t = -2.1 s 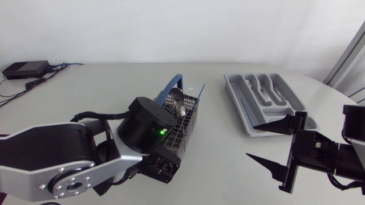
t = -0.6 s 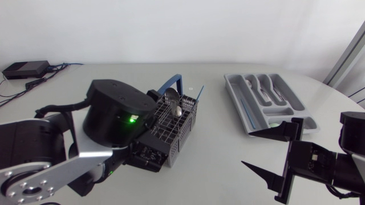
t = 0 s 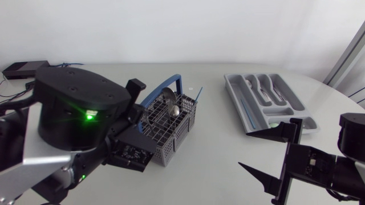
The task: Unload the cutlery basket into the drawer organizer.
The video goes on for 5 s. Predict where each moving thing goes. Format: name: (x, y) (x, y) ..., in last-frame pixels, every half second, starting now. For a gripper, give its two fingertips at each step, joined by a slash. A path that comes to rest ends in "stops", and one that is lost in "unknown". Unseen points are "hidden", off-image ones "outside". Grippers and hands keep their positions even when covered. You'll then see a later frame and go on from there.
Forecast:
small metal spoon: hidden (137, 113) (168, 116) (198, 119) (224, 123) (227, 129) (230, 129) (232, 129) (239, 130) (265, 132) (282, 124)
robot's left gripper: (142, 112)/(141, 113) (127, 105)/(126, 107) (128, 80)/(128, 83) (179, 99)/(179, 102) (203, 114)/(204, 116) (205, 120)/(206, 121) (204, 117)/(206, 119) (205, 117)/(207, 119) (201, 97)/(202, 98) (173, 60)/(182, 93) (172, 57)/(172, 91)
robot's right gripper: (237, 165)/(246, 135) (234, 168)/(243, 139) (235, 159)/(247, 130) (238, 149)/(255, 121) (222, 135)/(238, 111) (219, 126)/(226, 114) (219, 123)/(222, 119) (220, 123)/(220, 123) (234, 129)/(234, 129) (260, 132)/(260, 132) (285, 122)/(285, 122)

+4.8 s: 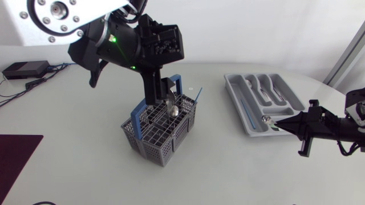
small metal spoon: (277, 124) (290, 125) (283, 127) (285, 128) (286, 129) (286, 129) (286, 129) (286, 129) (286, 129) hidden hidden
robot's left gripper: (171, 60)/(173, 94) (173, 57)/(169, 91) (174, 76)/(164, 106) (174, 88)/(165, 107) (171, 96)/(168, 100) (168, 96)/(167, 98) (170, 90)/(169, 92) (169, 83)/(168, 85) (165, 80)/(164, 82) (163, 82)/(162, 84) (161, 82)/(161, 85)
robot's right gripper: (274, 125)/(274, 125) (287, 126)/(287, 126) (282, 129)/(282, 123) (278, 146)/(280, 122) (274, 154)/(276, 129) (273, 159)/(275, 133) (271, 161)/(274, 134) (270, 163)/(273, 135) (266, 166)/(269, 137) (239, 148)/(246, 118) (207, 134)/(209, 130)

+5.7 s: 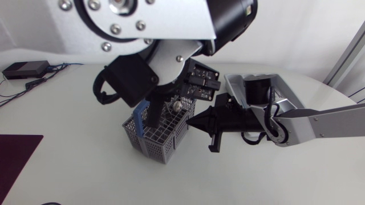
large metal spoon: (168, 105) (169, 103) (170, 99) (180, 87) (202, 78) (219, 83) (219, 84) (219, 84) (222, 84) (241, 84) (266, 71)
robot's left gripper: (165, 85)/(165, 87) (171, 81)/(170, 83) (171, 74)/(170, 76) (174, 56)/(174, 59) (187, 50)/(188, 52) (205, 69)/(206, 71) (202, 70)/(203, 72) (201, 69)/(202, 70) (200, 63)/(207, 70) (182, 10)/(206, 26) (185, 31)/(197, 55)
robot's right gripper: (186, 123)/(186, 123) (180, 121)/(180, 121) (176, 123)/(176, 123) (207, 101)/(209, 97) (225, 94)/(235, 82) (214, 92)/(224, 80) (214, 88)/(221, 79) (217, 85)/(218, 84) (216, 85)/(217, 84) (243, 87)/(244, 86) (261, 68)/(261, 68)

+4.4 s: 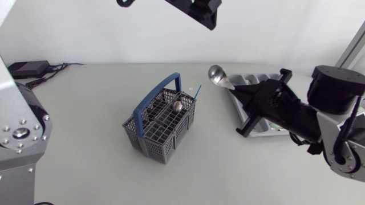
large metal spoon: (233, 87) (267, 73) (263, 70) (259, 71) (257, 76) (256, 86) (255, 91) hidden hidden hidden hidden
robot's left gripper: (192, 19)/(216, 35) (182, 27)/(195, 51) (179, 68)/(193, 86) (178, 72)/(195, 88) (181, 79)/(187, 106) (182, 97)/(176, 126) (181, 99)/(170, 127) (177, 103)/(166, 130) (173, 111)/(161, 137) stops
robot's right gripper: (231, 89)/(232, 89) (262, 70)/(263, 70) (258, 69)/(258, 69) (256, 69)/(257, 69) (253, 78)/(253, 78) (251, 87)/(252, 87) (250, 90)/(257, 90) (237, 82)/(244, 79) (201, 99)/(207, 93) (195, 100)/(199, 95) (193, 96)/(194, 95)

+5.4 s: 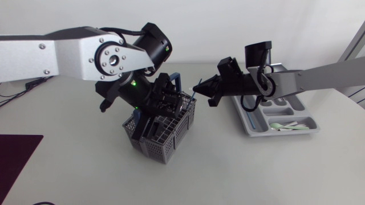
blue chopstick: (192, 98) (218, 97) (244, 97) (253, 104) (250, 111) stops
robot's left gripper: (172, 112)/(161, 137) (172, 112)/(161, 137) (174, 112)/(164, 138) (173, 112)/(163, 139) (170, 116)/(160, 143) (168, 118)/(158, 146) (166, 125)/(158, 148) (160, 139)/(159, 144) stops
robot's right gripper: (193, 88)/(193, 88) (210, 60)/(210, 60) (254, 84)/(254, 84) (249, 94)/(249, 94) (244, 99)/(244, 99) (232, 85)/(240, 83) (200, 94)/(203, 93) (186, 107)/(186, 107) (185, 99)/(187, 98) (179, 105)/(183, 103) (174, 107)/(178, 106)

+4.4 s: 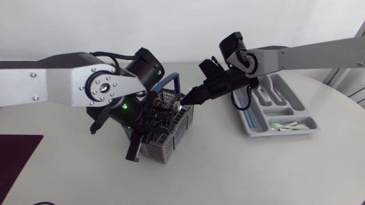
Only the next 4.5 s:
small metal spoon: (175, 114) (175, 114) (173, 114) (172, 113) (196, 90) (228, 77) (277, 104) (286, 120) (289, 124) (291, 125)
robot's left gripper: (158, 139)/(157, 143) (158, 139)/(156, 143) (158, 139)/(156, 143) (158, 138)/(157, 142) (158, 138)/(157, 143) (162, 128)/(161, 132) (162, 118)/(162, 123) (155, 109)/(155, 115) (144, 106)/(144, 111) (122, 126)/(123, 131)
robot's right gripper: (180, 104)/(183, 103) (176, 107)/(180, 105) (172, 108)/(173, 107) (172, 105)/(172, 105) (182, 78)/(182, 78) (235, 71)/(235, 71) (284, 104)/(284, 104) (293, 118)/(293, 118) (282, 127)/(287, 122) (233, 102)/(239, 96)

